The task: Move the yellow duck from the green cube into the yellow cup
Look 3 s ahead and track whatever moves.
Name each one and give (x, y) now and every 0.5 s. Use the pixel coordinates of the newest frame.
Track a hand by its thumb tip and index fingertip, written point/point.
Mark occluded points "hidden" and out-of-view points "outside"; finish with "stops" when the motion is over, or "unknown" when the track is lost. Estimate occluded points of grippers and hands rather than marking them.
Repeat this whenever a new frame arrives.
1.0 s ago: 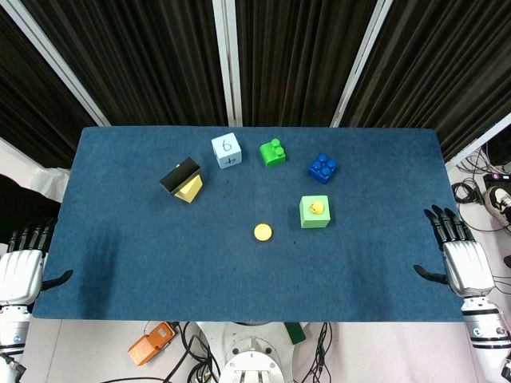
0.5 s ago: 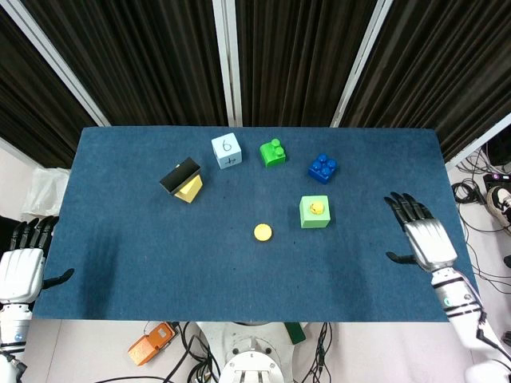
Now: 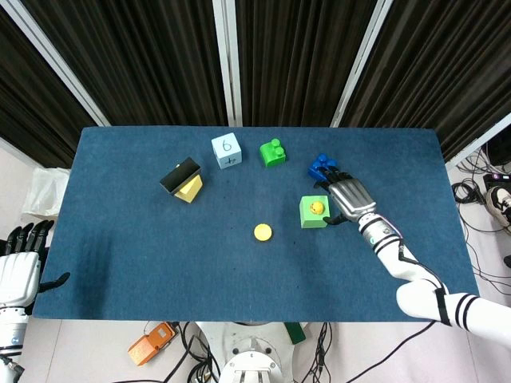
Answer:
small yellow duck: (317, 207) (317, 207) (308, 208) (285, 217) (267, 228) (263, 231) (263, 231)
left robot hand: (69, 274)/(53, 222) (66, 276)/(50, 223) (66, 276)/(49, 223) (63, 278)/(45, 226) (61, 281)/(42, 230) (61, 282)/(42, 230) (64, 277)/(46, 225)
right robot hand: (324, 219)/(315, 186) (318, 215)/(312, 196) (310, 216)/(304, 200) (287, 225)/(280, 210) (270, 237)/(261, 222) (268, 238)/(251, 214) (323, 214)/(311, 177)

